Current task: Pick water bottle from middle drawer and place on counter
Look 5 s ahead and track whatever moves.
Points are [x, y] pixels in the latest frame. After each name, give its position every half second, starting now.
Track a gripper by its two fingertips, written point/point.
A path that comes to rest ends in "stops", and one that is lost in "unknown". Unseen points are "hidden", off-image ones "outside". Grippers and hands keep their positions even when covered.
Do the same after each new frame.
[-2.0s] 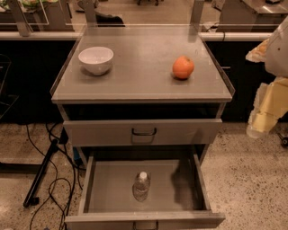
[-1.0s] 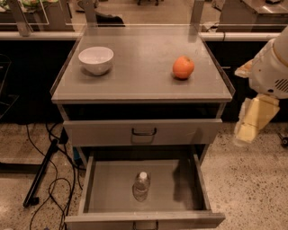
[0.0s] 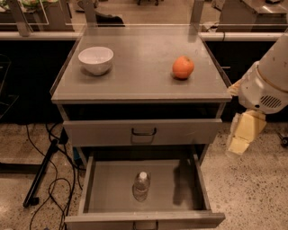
robot gripper with yellow fingers: [231, 155]/[228, 90] [225, 174]/[221, 114] [217, 191]/[214, 134] [214, 194]/[211, 137] [207, 201]/[207, 146] [197, 207]/[199, 156] [188, 210]/[192, 164] [186, 211]/[191, 166] [179, 214]/[186, 171] [173, 216]/[182, 174] [168, 213]/[178, 173]

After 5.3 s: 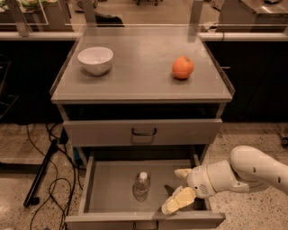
robot gripper with yellow fingers: [165, 211]/[176, 172] [160, 206]/[173, 170] [157, 208]/[169, 173] [148, 211]/[161, 179] [142, 208]/[155, 178] [137, 203]/[151, 174] [137, 203]/[151, 174] [133, 198]/[147, 170] [131, 197]/[145, 168] [129, 193]/[141, 169] [128, 188]/[136, 173]

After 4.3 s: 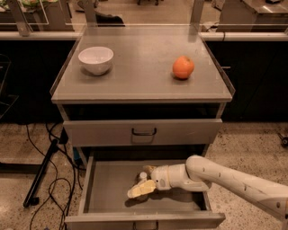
clear plastic water bottle: [142, 186] [140, 187] [139, 189] [138, 189] [138, 189] [138, 188] [138, 184] [137, 177] [138, 170] [139, 163] [143, 155]
robot gripper with yellow fingers: [129, 195]/[143, 168] [128, 189]/[138, 172] [128, 186]/[135, 174] [129, 184]/[134, 175] [130, 182]/[134, 174] [130, 181]/[134, 172] [130, 177]/[134, 168] [129, 171]/[133, 161] [128, 164]/[133, 154] [129, 157]/[133, 147] [132, 149]/[137, 139]

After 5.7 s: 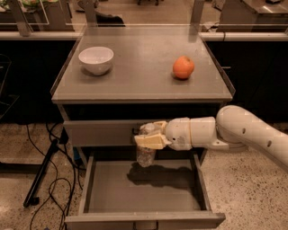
clear plastic water bottle: [147, 145] [148, 140] [149, 130] [151, 120] [153, 117] [155, 105] [156, 100] [161, 89] [164, 75] [160, 64] [155, 52]
robot gripper with yellow fingers: [135, 139]/[141, 128] [136, 134]/[142, 123] [137, 124]/[142, 113] [138, 114]/[143, 103] [140, 111]/[145, 99] [142, 98]/[147, 86] [143, 94]/[148, 82] [148, 82]/[153, 70] [152, 67]/[157, 55] [148, 54]/[153, 43] [144, 41]/[149, 32]

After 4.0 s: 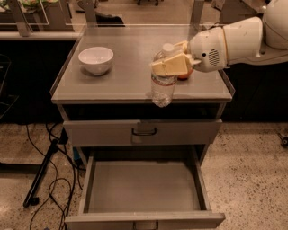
clear plastic water bottle: [164, 75] [160, 64] [155, 52] [152, 45] [151, 46] [151, 49] [150, 52] [146, 54] [143, 56] [142, 58] [141, 58]
robot gripper with yellow fingers: [152, 67]/[157, 55] [148, 54]/[153, 43] [144, 41]/[149, 32] [140, 33]/[146, 25] [139, 34]/[144, 26] [139, 36]/[144, 28] [138, 40]/[144, 31] [134, 43]/[140, 33] [131, 44]/[137, 35] stops

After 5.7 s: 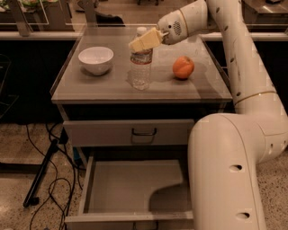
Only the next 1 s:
robot gripper with yellow fingers: [130, 47]/[136, 37] [131, 48]/[139, 35] [138, 49]/[147, 29]

